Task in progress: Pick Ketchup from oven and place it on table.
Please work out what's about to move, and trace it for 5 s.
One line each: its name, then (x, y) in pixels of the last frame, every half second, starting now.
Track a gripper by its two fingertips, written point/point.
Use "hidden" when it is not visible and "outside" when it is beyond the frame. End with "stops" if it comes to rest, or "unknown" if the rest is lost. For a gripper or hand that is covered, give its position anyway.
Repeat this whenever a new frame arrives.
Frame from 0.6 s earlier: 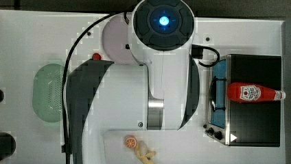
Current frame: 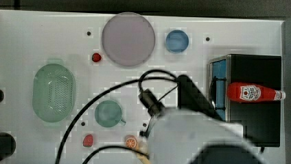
red ketchup bottle: (255, 93) (255, 93) (255, 93) hidden hidden (259, 86) (238, 69) hidden hidden (160, 88) hidden
gripper: (175, 128)/(154, 99) (209, 120)/(195, 90) (257, 113)/(255, 85) (251, 103)/(250, 79) (249, 101)/(249, 81) (258, 97)/(258, 80) (227, 75)/(220, 51) (154, 71)/(143, 56) (158, 88)/(148, 75) (154, 102)/(146, 91) (159, 92)/(148, 75)

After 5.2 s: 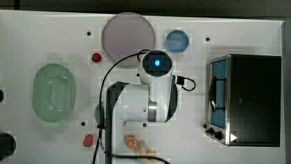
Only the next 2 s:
gripper: (159, 95)/(145, 78) (163, 76)/(143, 51) (161, 83)/(142, 60) (170, 84)/(151, 57) (170, 87)/(151, 61)

